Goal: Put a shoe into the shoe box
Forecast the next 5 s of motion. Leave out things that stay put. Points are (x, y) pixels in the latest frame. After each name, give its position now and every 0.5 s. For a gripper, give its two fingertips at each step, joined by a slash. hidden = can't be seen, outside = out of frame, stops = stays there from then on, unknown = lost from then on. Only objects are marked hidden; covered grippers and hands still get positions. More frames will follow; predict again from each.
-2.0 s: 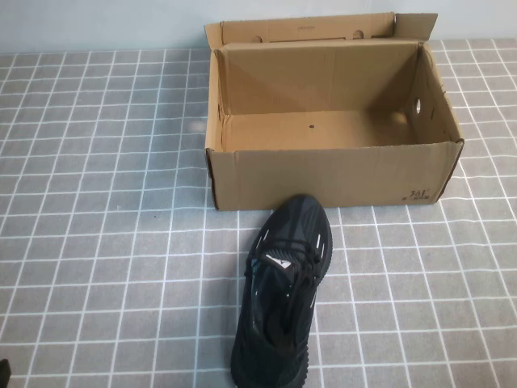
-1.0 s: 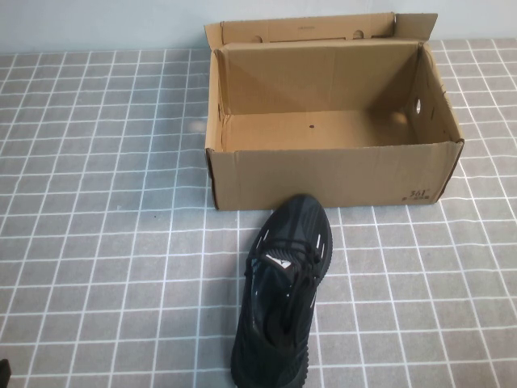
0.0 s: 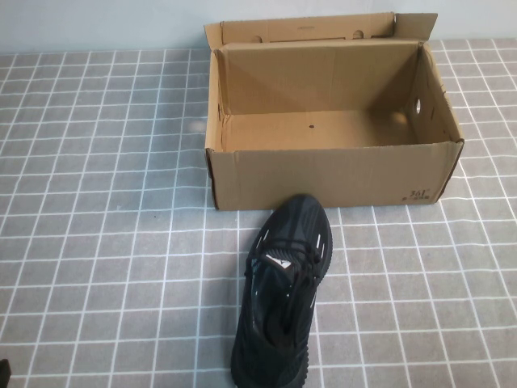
black sneaker: (281, 294) (281, 294) (281, 294) (281, 294) (281, 294) (281, 294) (281, 294) (287, 299) (292, 228) (305, 117) (320, 99)
robot's right gripper: outside (476, 301)/(476, 301) (303, 297)/(304, 296) (250, 286)/(270, 258) (272, 269)/(291, 245) (272, 279)/(290, 257) (263, 281)/(278, 263) (278, 267)/(278, 266) (302, 164)/(303, 164) (326, 44)/(327, 44) (341, 45)/(342, 44)

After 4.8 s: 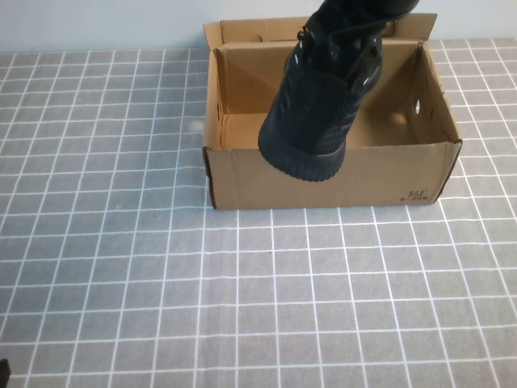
black sneaker: (320, 99) (320, 99) (315, 100) (311, 95) (310, 92) (311, 88) (320, 80) (330, 71) (316, 83) (309, 88) (312, 84)
robot's left gripper: outside outside outside (160, 103)/(160, 103) (226, 88)/(271, 131) (258, 83)/(301, 130) (261, 68)/(304, 111) (274, 88)/(291, 104) (278, 90)/(286, 99) (275, 68)/(279, 72) (272, 10)/(275, 14)
robot's right gripper: (340, 41)/(341, 41) (342, 45)/(343, 44) (334, 48)/(335, 47) (331, 41)/(332, 41) (332, 40)/(333, 39) (332, 39)/(332, 39) (328, 38)/(329, 38) (329, 47)/(330, 47) (329, 50)/(330, 50) (340, 33)/(368, 23) outside

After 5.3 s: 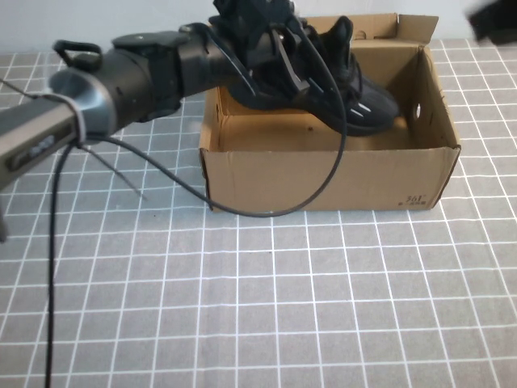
black sneaker: (313, 85) (325, 85) (319, 99) (317, 95) (313, 107) (309, 118) (307, 125) stops
robot's left gripper: (294, 40)/(297, 43) (306, 40)/(309, 43) (299, 59)/(301, 62) (297, 53)/(299, 56) (272, 33)/(299, 47) (259, 85)/(279, 87) (259, 101)/(280, 100) (226, 82)/(245, 90) (242, 109)/(258, 121) (250, 111)/(264, 126) (266, 120)/(268, 122)
robot's right gripper: (514, 40)/(514, 40) outside outside outside outside outside outside outside outside stops

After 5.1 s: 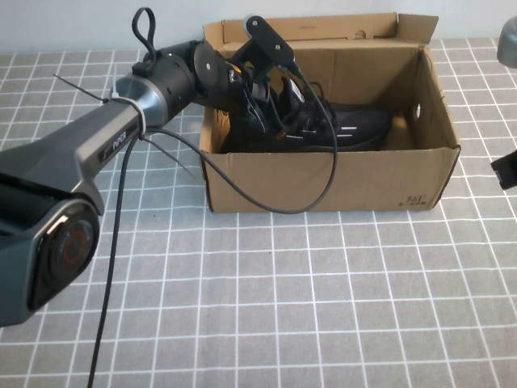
black sneaker: (307, 125) (323, 122) (328, 118) stops
brown cardboard shoe box: (326, 119) (337, 120) stops
robot's left gripper: (267, 116)/(267, 117) (300, 93)/(300, 93) (297, 86)/(303, 93) (264, 35)/(288, 53) (260, 53)/(263, 56) (234, 55)/(234, 55) outside outside outside outside outside
robot's right gripper: outside outside (513, 184)/(513, 184) (506, 182)/(506, 182) (506, 178)/(506, 178) outside outside outside outside outside outside

